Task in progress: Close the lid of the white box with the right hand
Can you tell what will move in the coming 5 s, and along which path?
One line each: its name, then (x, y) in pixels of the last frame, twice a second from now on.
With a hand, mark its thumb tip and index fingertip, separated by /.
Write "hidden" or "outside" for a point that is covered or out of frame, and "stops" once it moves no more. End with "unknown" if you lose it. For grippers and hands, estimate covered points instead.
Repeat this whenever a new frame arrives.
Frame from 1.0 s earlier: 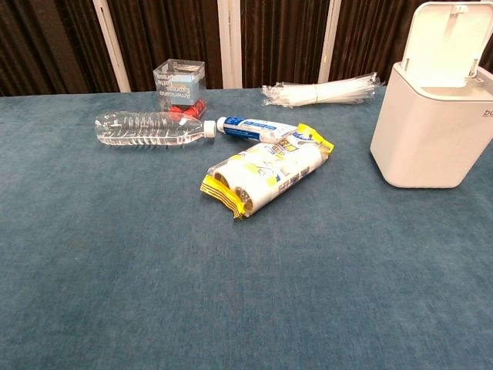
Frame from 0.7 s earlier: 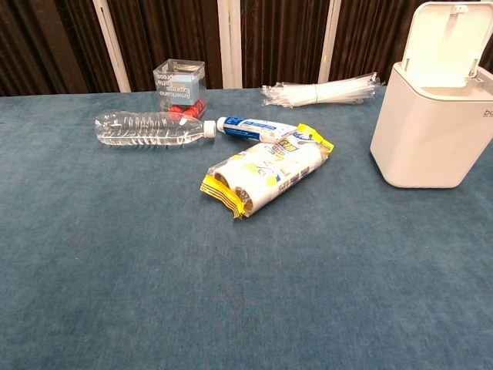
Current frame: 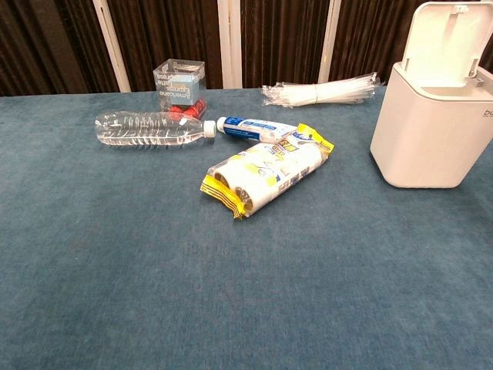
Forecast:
white box with hinged lid: (437, 105) (437, 105) (437, 105) (437, 106) (435, 113) (433, 120) stops
right robot hand: outside outside (471, 13)/(458, 4) (473, 19)/(456, 10) (478, 31)/(452, 29) (486, 46)/(456, 54) (491, 63)/(463, 67) (491, 76)/(461, 75) (491, 87)/(459, 83) (491, 90)/(458, 85) (491, 53)/(464, 49)

